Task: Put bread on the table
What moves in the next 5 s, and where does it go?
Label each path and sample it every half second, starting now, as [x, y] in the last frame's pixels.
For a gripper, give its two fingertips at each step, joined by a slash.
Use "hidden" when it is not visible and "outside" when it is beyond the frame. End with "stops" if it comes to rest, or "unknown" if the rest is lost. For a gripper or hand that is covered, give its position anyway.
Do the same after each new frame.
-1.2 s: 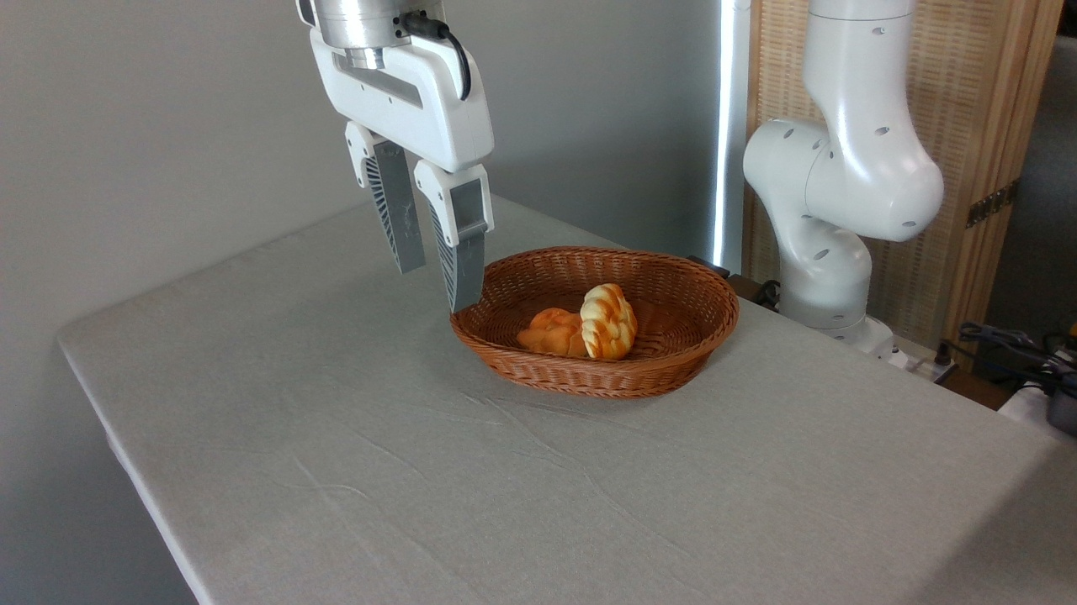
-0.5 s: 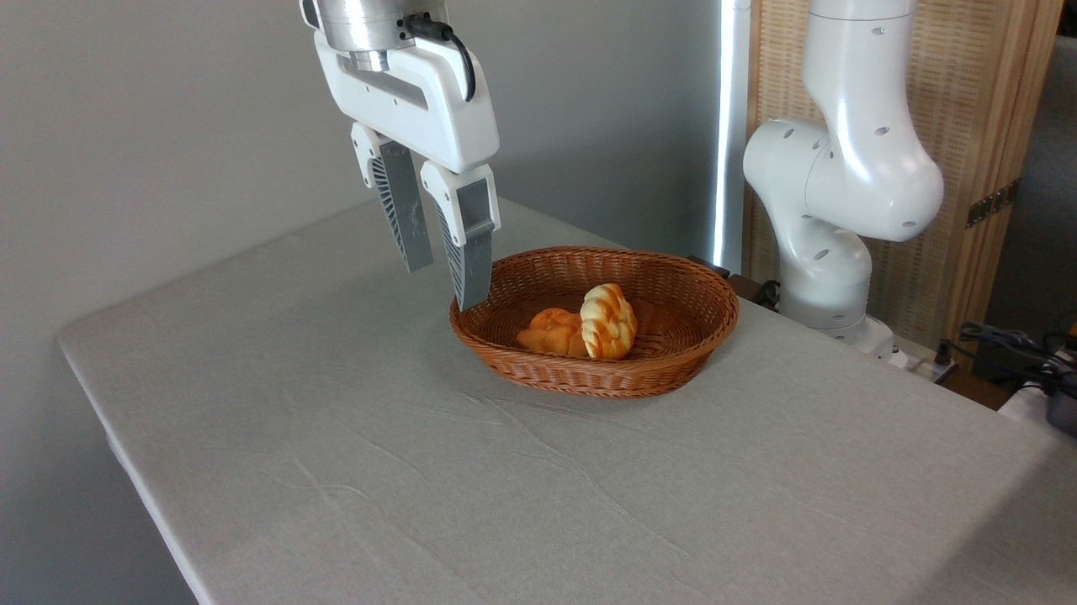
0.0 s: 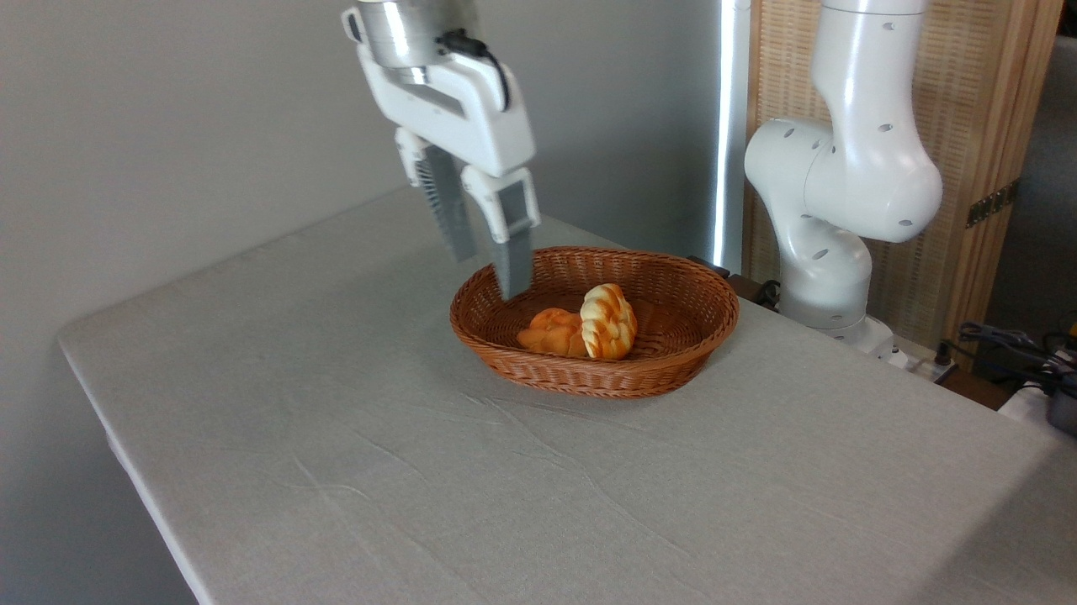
braided bread loaf: [608, 324] [608, 325] [608, 325] [608, 326] [609, 329] [606, 326] [609, 328] [590, 322] [570, 316] [527, 373] [475, 469]
robot gripper: [465, 259]/[515, 297] [504, 269]/[553, 308] [544, 279]/[591, 318] [584, 289]/[629, 328] [582, 299]/[629, 338] [596, 311]/[618, 328] [602, 313]/[624, 329] [585, 307]/[604, 321] [568, 301]/[583, 313] [527, 359]/[540, 369] [476, 452]/[487, 466]

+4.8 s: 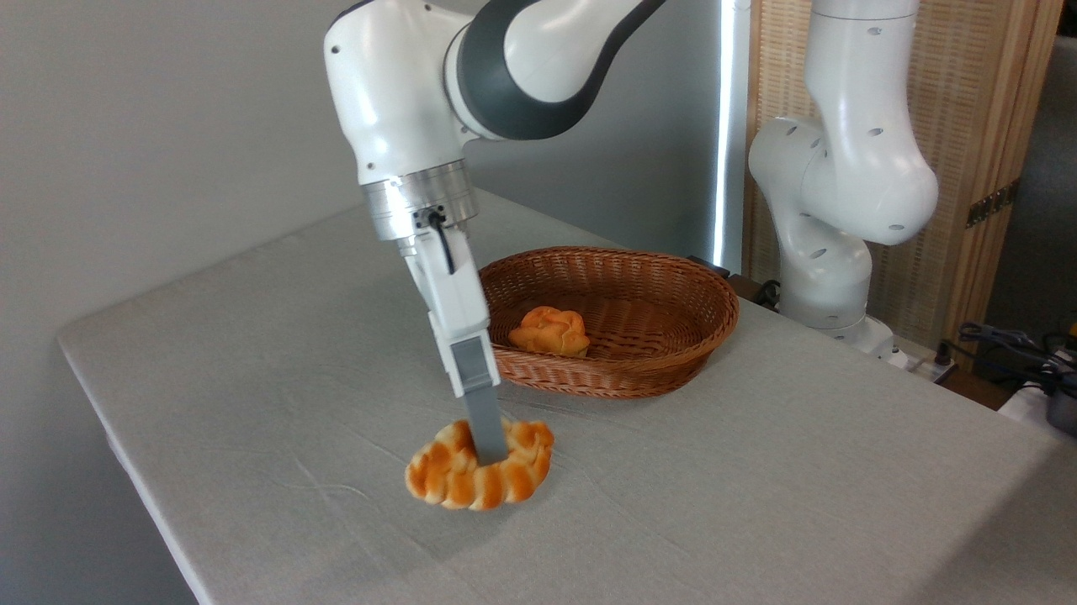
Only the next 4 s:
braided bread loaf: [480, 464] [469, 477] [458, 491] [451, 499] stops
robot gripper: [483, 450]/[493, 462] [466, 454]/[479, 471] [449, 458]/[465, 480] [431, 435]/[455, 461] [411, 370]/[453, 401] [390, 305]/[450, 340] [382, 269]/[446, 306] [399, 269]/[461, 309] [401, 271]/[463, 311]

